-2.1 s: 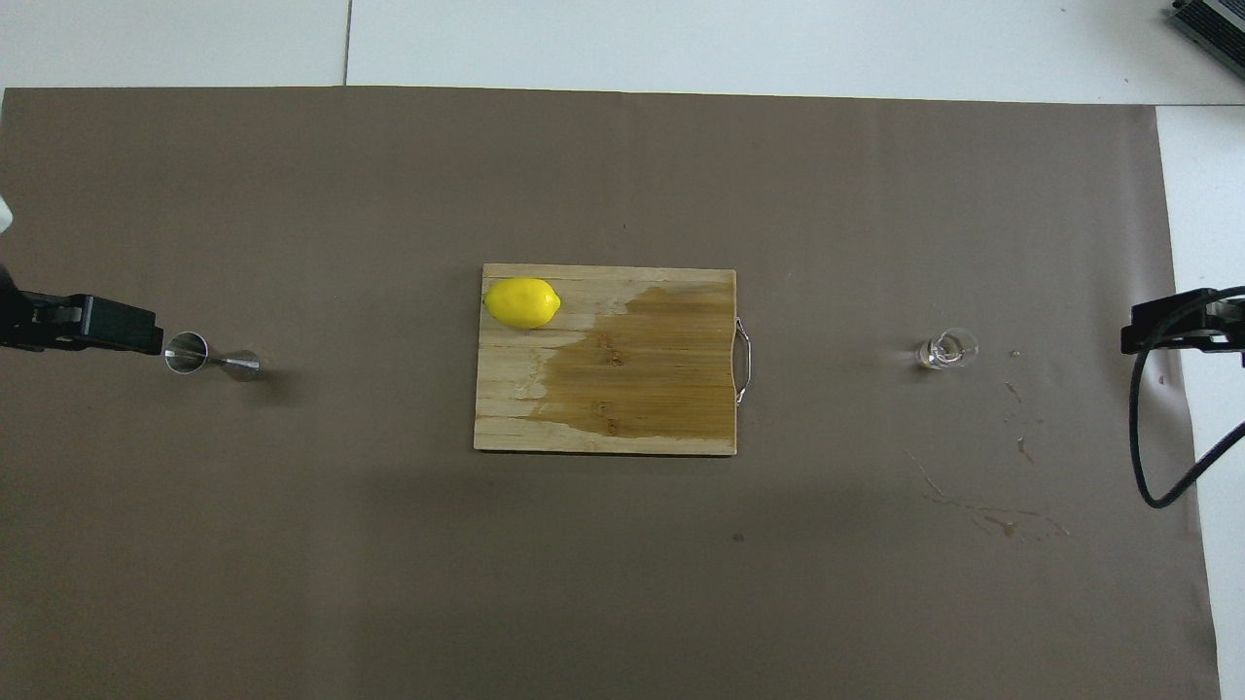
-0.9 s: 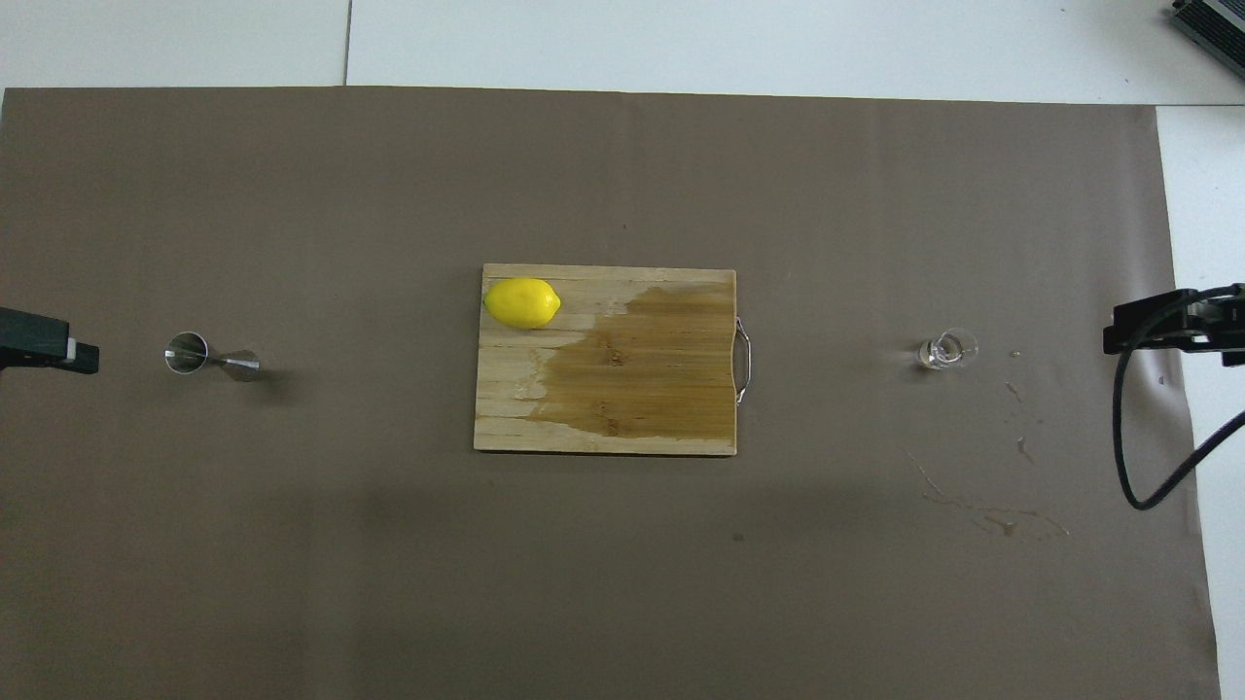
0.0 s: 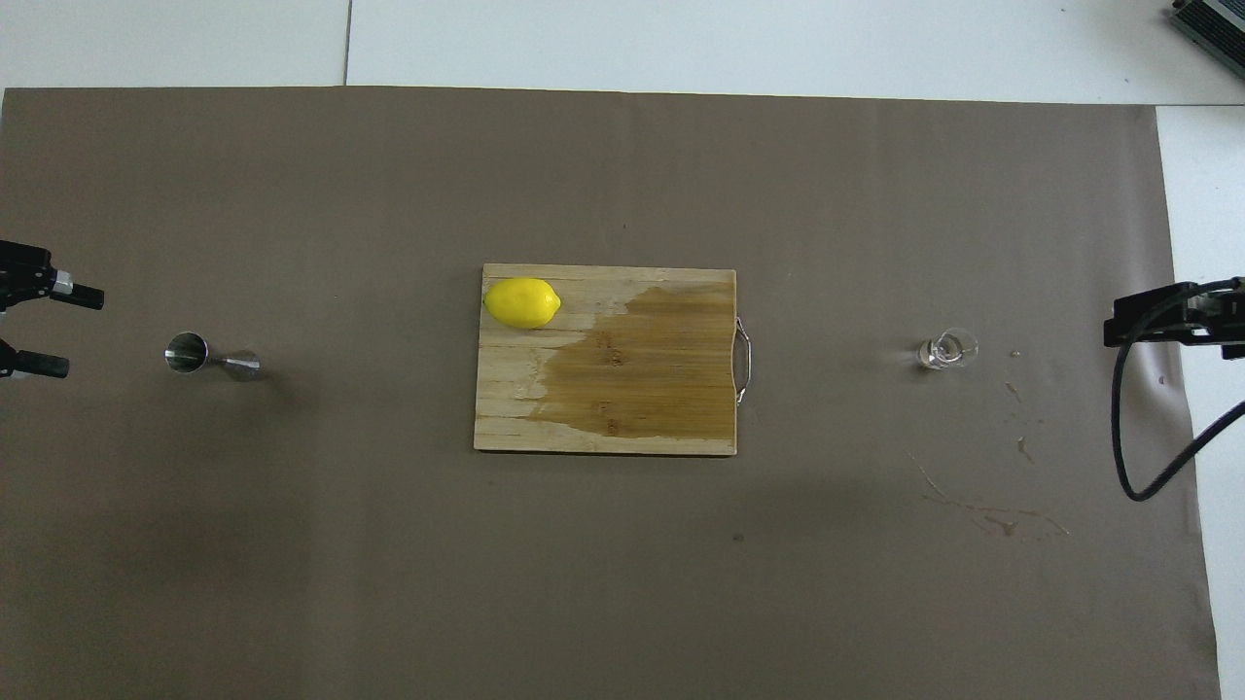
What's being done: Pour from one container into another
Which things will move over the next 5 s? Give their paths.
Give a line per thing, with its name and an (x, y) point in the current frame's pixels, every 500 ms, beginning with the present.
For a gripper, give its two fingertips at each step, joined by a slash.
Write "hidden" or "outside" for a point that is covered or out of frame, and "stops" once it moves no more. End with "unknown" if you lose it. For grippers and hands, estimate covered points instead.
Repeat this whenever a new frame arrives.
robot's left gripper: (93, 301)/(59, 365) (86, 296)/(67, 376) (101, 280)/(79, 365) (123, 285)/(105, 366) (154, 298)/(139, 376) (166, 321)/(150, 396) (180, 326)/(166, 399) (199, 337)/(186, 409) (200, 342)/(184, 415) (198, 339)/(183, 413) (193, 333)/(182, 407)
robot's right gripper: (1225, 345)/(1114, 333) (1224, 338)/(1112, 327) (1209, 341)/(1098, 329) (1179, 351)/(1071, 341) (1188, 343)/(1080, 334) outside/(1142, 347) outside/(1163, 347) stops

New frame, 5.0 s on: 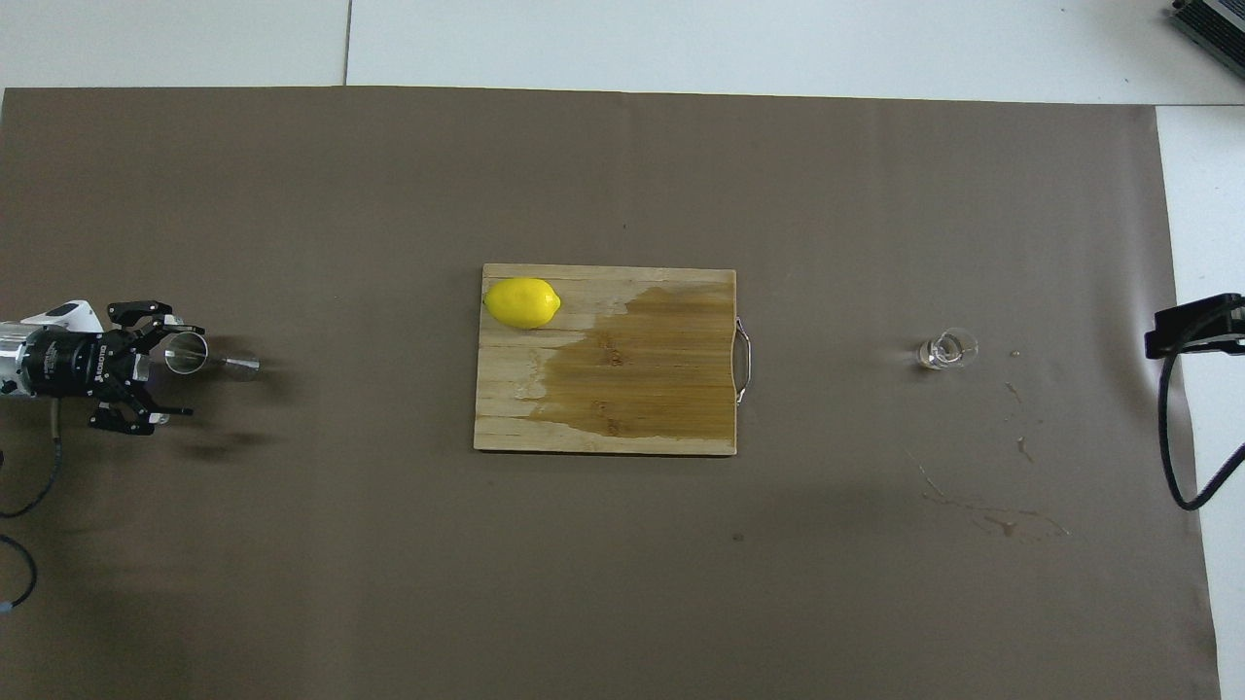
steel jigger: (208, 358) (208, 358) (208, 358) (208, 358) (208, 358) (208, 359) (208, 362) (209, 347) (276, 319) (373, 315) (465, 321)
robot's left gripper: (193, 333)/(182, 407) (193, 332)/(183, 406) (194, 330)/(185, 403) (193, 327)/(184, 400) (194, 328)/(187, 393) (199, 339)/(194, 381) (199, 339)/(195, 377) (196, 323)/(190, 362) (273, 294)/(267, 335) (370, 287)/(364, 330) (476, 288)/(477, 332)

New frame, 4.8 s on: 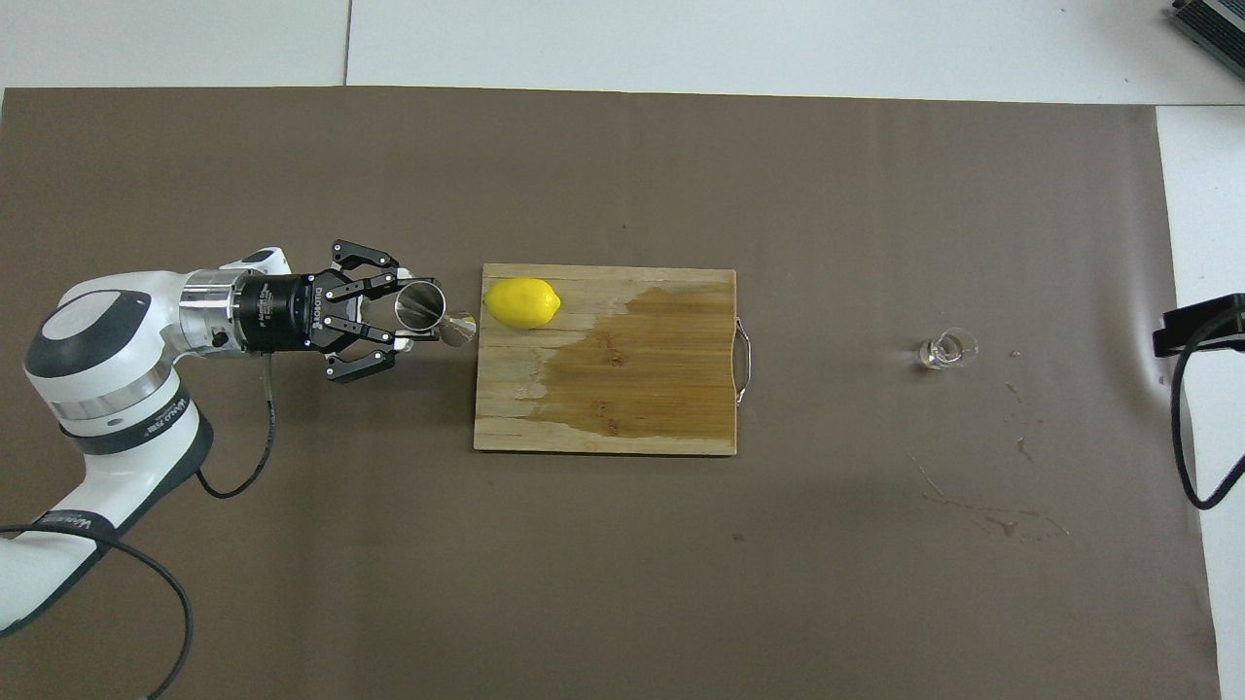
steel jigger: (432, 315) (540, 334) (579, 343) (593, 345) (603, 352) stops
robot's left gripper: (438, 285)/(437, 329) (547, 308)/(550, 352) (583, 315)/(590, 357) (595, 320)/(603, 361) (607, 329)/(615, 368) (614, 337)/(621, 375) (615, 337)/(622, 375) (615, 337)/(623, 374) (619, 334)/(627, 371) (614, 331)/(622, 367) (598, 316)/(614, 386)
robot's right gripper: outside/(1166, 343) outside/(1166, 343) outside/(1168, 344) outside/(1168, 344) outside/(1168, 344) outside/(1169, 344) outside/(1169, 344) outside/(1169, 345) outside/(1194, 352) outside/(1217, 356) outside/(1220, 356)

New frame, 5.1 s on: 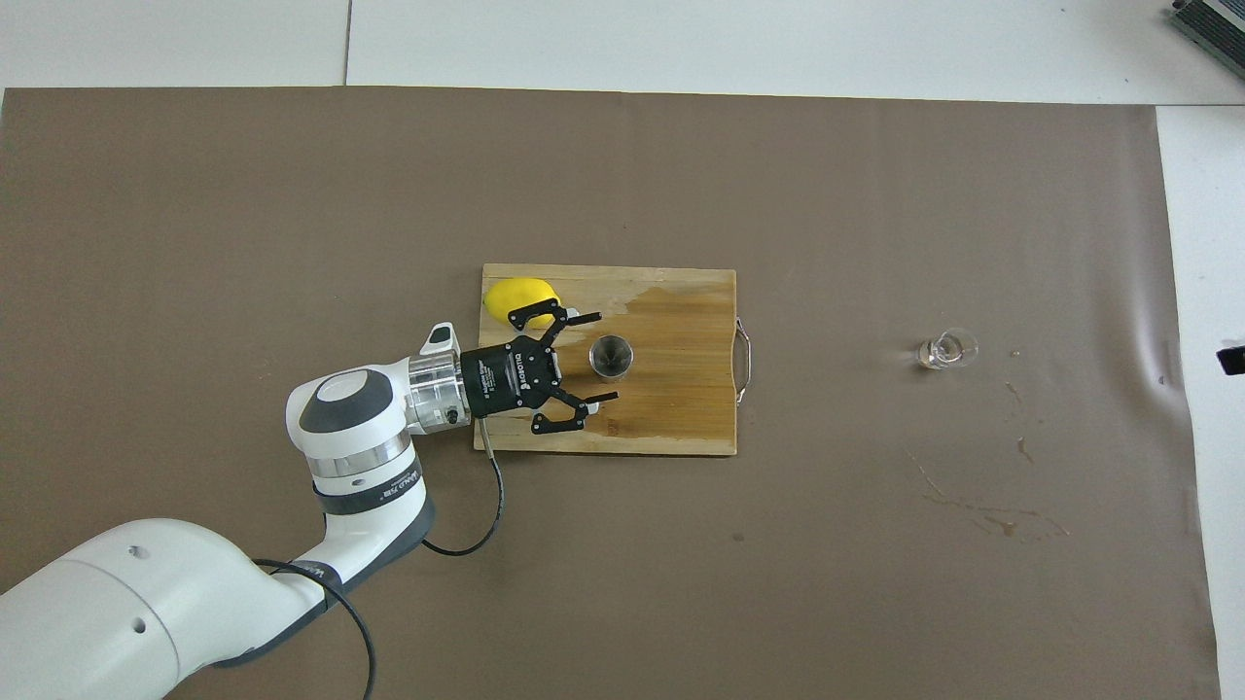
robot's left gripper: (597, 315)/(613, 387) (582, 301)/(599, 373) (524, 295)/(536, 368) (439, 297)/(432, 369) (375, 313)/(343, 375) (312, 324)/(245, 366) (248, 292)/(162, 308) (228, 266)/(133, 263) (222, 269)/(121, 259) (215, 279)/(113, 267) (157, 291)/(55, 289)
robot's right gripper: outside/(1230, 359) outside/(1217, 355) (1171, 294)/(1157, 348) (1091, 303)/(1091, 366) (1024, 305)/(1028, 368) (978, 301)/(980, 364) (962, 313)/(966, 377) (944, 314)/(949, 378) (940, 314)/(945, 376) (940, 313)/(945, 370) (932, 324)/(935, 359)

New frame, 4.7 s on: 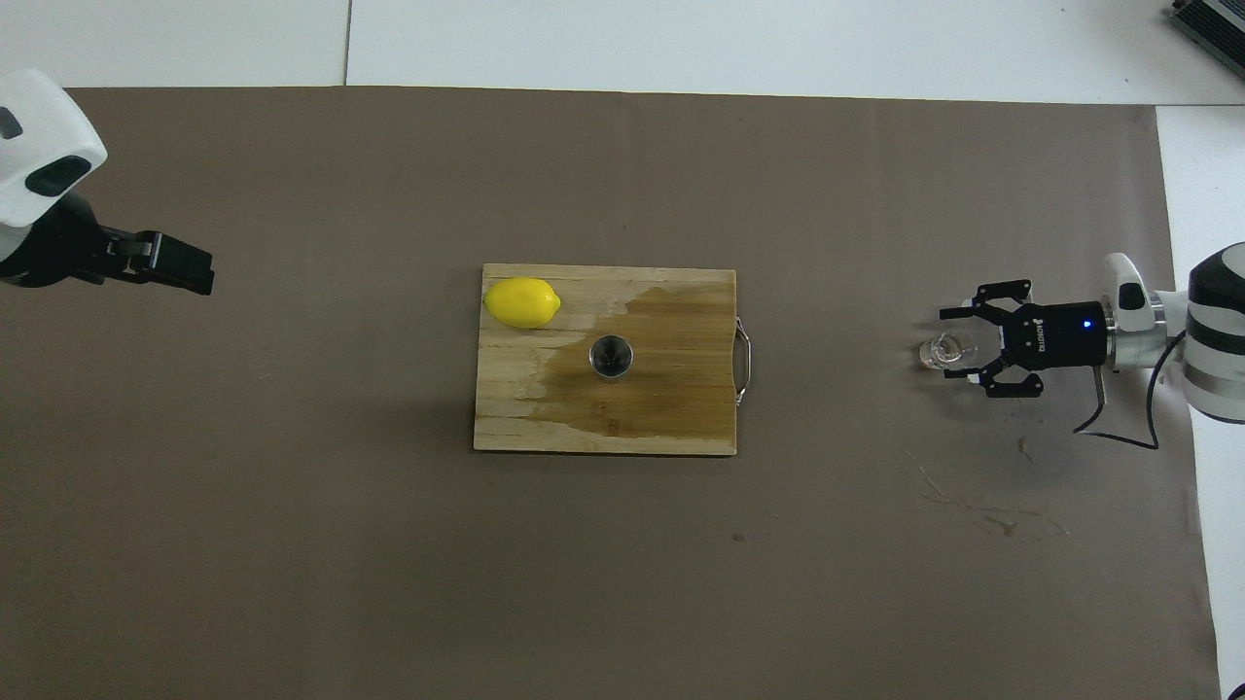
small clear glass: (947, 350) (947, 344) (945, 328) (928, 300) (856, 297) (760, 319) (699, 344) (668, 355) (666, 360) (657, 359) (650, 355)
robot's left gripper: (198, 280)/(96, 271) (149, 301)/(47, 300) (119, 299)/(12, 300) (135, 299)/(28, 299) (148, 299)/(41, 297) (133, 299)/(27, 300) stops
robot's right gripper: (938, 315)/(943, 369) (931, 325)/(934, 359) (934, 304)/(937, 340) (911, 281)/(916, 321) (839, 276)/(846, 318) (726, 298)/(735, 341) (685, 330)/(696, 372) (653, 339)/(663, 381) (651, 345)/(661, 386) (643, 342)/(650, 384) (643, 334)/(648, 375)

